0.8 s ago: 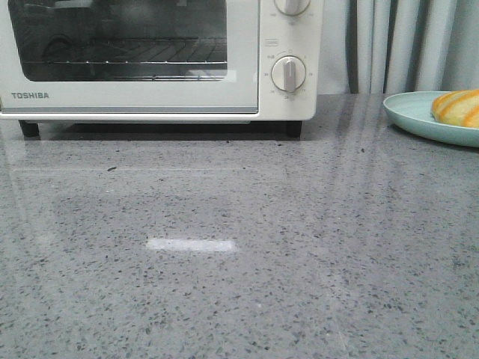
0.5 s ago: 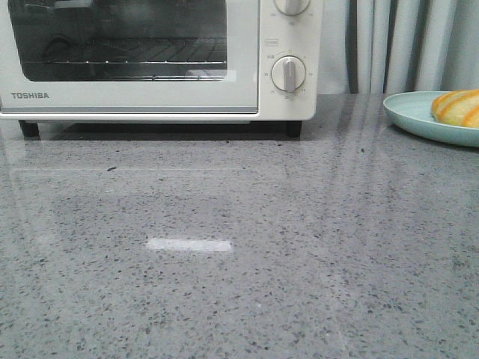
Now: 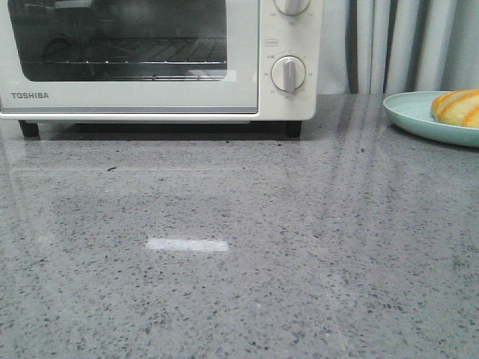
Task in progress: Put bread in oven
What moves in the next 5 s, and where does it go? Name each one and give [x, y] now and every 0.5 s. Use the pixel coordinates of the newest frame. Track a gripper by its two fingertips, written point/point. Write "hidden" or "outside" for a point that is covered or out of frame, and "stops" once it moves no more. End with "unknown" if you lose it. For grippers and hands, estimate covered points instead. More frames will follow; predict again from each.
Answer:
toaster oven door: [129, 54] [129, 54] [129, 54] [128, 54] [128, 55] [127, 55] [126, 103] [124, 150] stops
golden croissant: [460, 108] [460, 108] [460, 108] [460, 108] [460, 108] [460, 108] [460, 108] [460, 108] [460, 108] [455, 89] [355, 30]
left gripper: outside outside outside outside outside outside [65, 75]/[60, 97] [49, 108]/[40, 127] outside outside outside
right gripper: outside outside outside outside outside outside outside outside outside [455, 102]/[456, 86] [370, 37]/[345, 9]

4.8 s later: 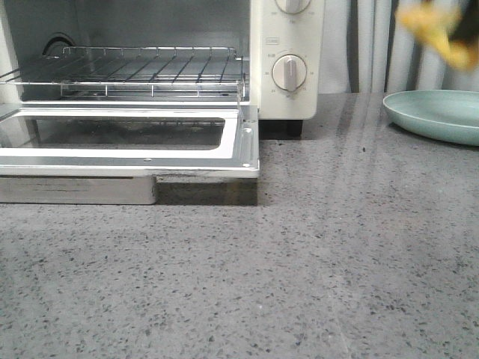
golden croissant: [442, 33] [225, 26] [118, 29] [134, 46] [129, 53] stops
right gripper: [454, 39]/[428, 10] [244, 34]/[219, 6] [141, 40]/[107, 7] [193, 41]/[129, 27] outside outside outside outside outside outside outside

